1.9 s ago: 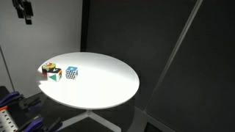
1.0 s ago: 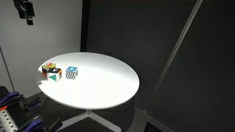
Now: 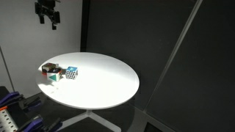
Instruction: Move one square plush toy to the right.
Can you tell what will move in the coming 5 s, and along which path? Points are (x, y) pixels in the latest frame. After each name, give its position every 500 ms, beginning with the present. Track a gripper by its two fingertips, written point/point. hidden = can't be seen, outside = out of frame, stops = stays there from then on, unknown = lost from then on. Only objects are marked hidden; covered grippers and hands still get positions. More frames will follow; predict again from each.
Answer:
gripper: (54, 30)/(43, 24) (62, 36)/(50, 32) (69, 42)/(56, 39) (70, 44)/(58, 41) (71, 45)/(59, 42) (74, 50)/(63, 47) (74, 57)/(64, 55) (76, 61)/(65, 60) (78, 64)/(67, 62) (78, 67)/(68, 66) (77, 70)/(67, 68)

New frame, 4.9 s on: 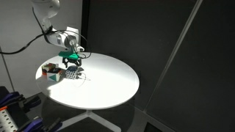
blue and white patterned plush cube: (72, 73) (72, 73) (73, 70) (75, 68) (76, 65) (77, 66) (77, 66) (78, 66) (80, 65) (83, 67) (83, 74)
gripper: (77, 70)/(67, 68) (76, 70)/(70, 69) (75, 65)/(73, 65) (77, 62)/(76, 62) (77, 63)/(77, 62) (78, 64)/(77, 63) (77, 64)/(77, 63) (78, 64)/(78, 63) (82, 62)/(82, 61) (84, 64)/(85, 63) (84, 70)/(85, 70)

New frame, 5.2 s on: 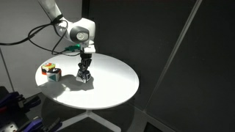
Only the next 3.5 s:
blue and white patterned plush cube: (84, 76) (83, 81) (84, 85) stops
gripper: (84, 73)/(85, 73) (84, 79)/(85, 78) (82, 82)/(87, 78) (79, 79)/(85, 74) (75, 72)/(77, 68) (70, 65)/(69, 61) (66, 58)/(63, 54) (58, 51)/(53, 46)

